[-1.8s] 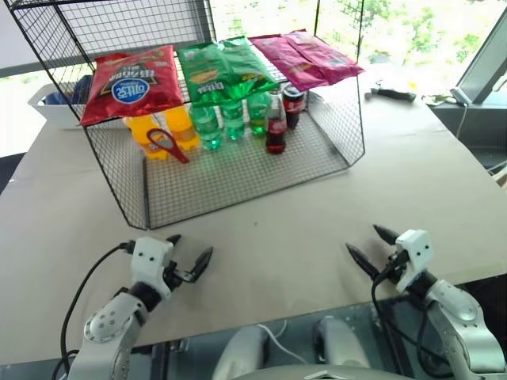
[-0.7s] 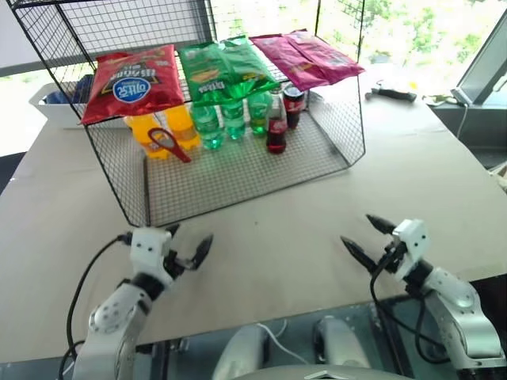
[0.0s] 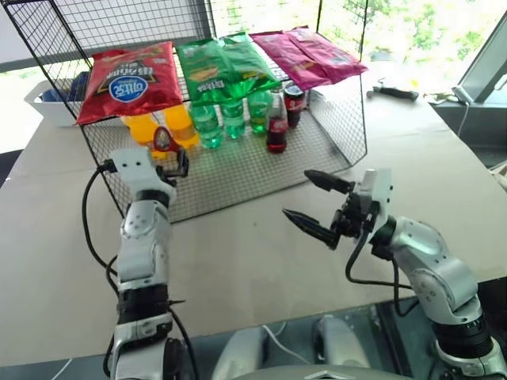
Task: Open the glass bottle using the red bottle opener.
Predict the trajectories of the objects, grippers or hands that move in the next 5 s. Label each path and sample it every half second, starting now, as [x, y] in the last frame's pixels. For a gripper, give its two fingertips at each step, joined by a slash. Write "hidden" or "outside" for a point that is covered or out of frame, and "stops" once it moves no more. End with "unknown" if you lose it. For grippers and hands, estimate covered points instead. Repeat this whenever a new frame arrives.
red bottle opener: [167, 143] [165, 143] [164, 141] [181, 147] [228, 171] [271, 193] [280, 199] [283, 203] [287, 205] [312, 196] [341, 143]
left gripper: [151, 147]/[181, 148] [156, 138]/[174, 138] [161, 132]/[173, 130] [184, 139]/[194, 136] [242, 166]/[249, 165] [292, 191]/[298, 191] [302, 198]/[308, 199] [305, 200]/[311, 204] [307, 196]/[312, 205] [292, 184]/[304, 195] [259, 150]/[284, 157]
right gripper: [282, 210]/[304, 172] [275, 208]/[297, 168] [270, 207]/[293, 167] [270, 206]/[293, 167] [278, 217]/[298, 186] [288, 241]/[297, 218] [278, 247]/[284, 227] [273, 239]/[276, 232] [278, 237]/[280, 233] [299, 222]/[302, 218] [323, 163]/[329, 159]

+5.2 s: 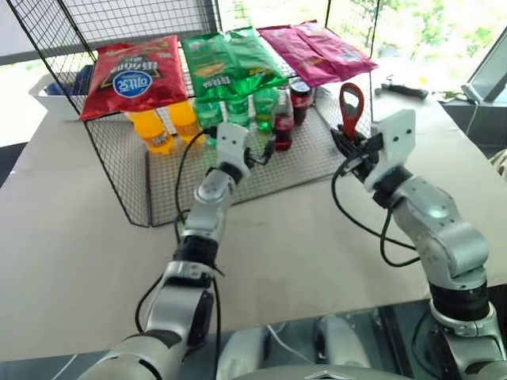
red bottle opener: [351, 111] [332, 139] [331, 145] [338, 140] [353, 132] [375, 118] [368, 109] [361, 112] [330, 124] [300, 141] [283, 156]
glass cola bottle: [284, 121] [279, 121] [278, 121] [277, 121] [275, 132] [273, 164] [269, 192] stops
red bottle cap: [284, 85] [278, 85] [277, 85] [277, 85] [274, 96] [269, 126] [267, 158] stops
left gripper: [243, 131]/[274, 137] [260, 118]/[292, 124] [263, 105]/[299, 111] [269, 107]/[290, 111] [268, 120]/[289, 129] [266, 152]/[286, 169] [263, 173]/[284, 196] [260, 155]/[289, 184] [263, 161]/[292, 184] [267, 166]/[290, 178] [265, 165]/[288, 176]
right gripper: [331, 130]/[338, 125] [319, 152]/[326, 148] [318, 157]/[325, 153] [324, 152]/[332, 148] [337, 145]/[345, 141] [358, 131]/[366, 127] [350, 123]/[358, 120] [345, 126]/[353, 122] [317, 136]/[325, 132] [294, 150]/[301, 145] [284, 154]/[287, 149]

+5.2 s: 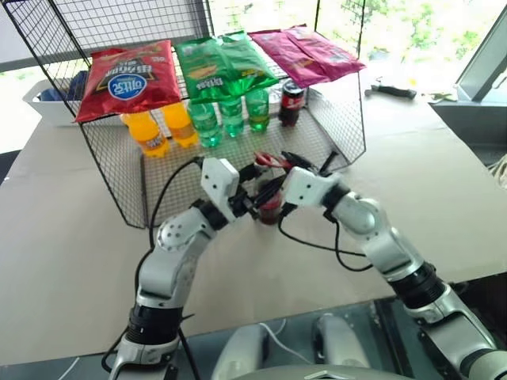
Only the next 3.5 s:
red bottle opener: [276, 162] [277, 162] [282, 155] [288, 149] [286, 151] [280, 153] [284, 146] [288, 142]
red bottle cap: [265, 161] [267, 162] [272, 159] [279, 154] [288, 211] [295, 269] hidden hidden
left gripper: [264, 165]/[287, 175] [265, 165]/[290, 173] [269, 162]/[295, 171] [273, 160]/[296, 171] [271, 162]/[294, 173] [267, 165]/[290, 176] [263, 168]/[287, 185] [260, 172]/[288, 195]
right gripper: [280, 156]/[282, 151] [278, 150]/[281, 144] [282, 135]/[285, 130] [289, 125]/[292, 119] [286, 130]/[289, 125] [279, 137]/[282, 131] [282, 134]/[285, 128] [286, 133]/[290, 127]

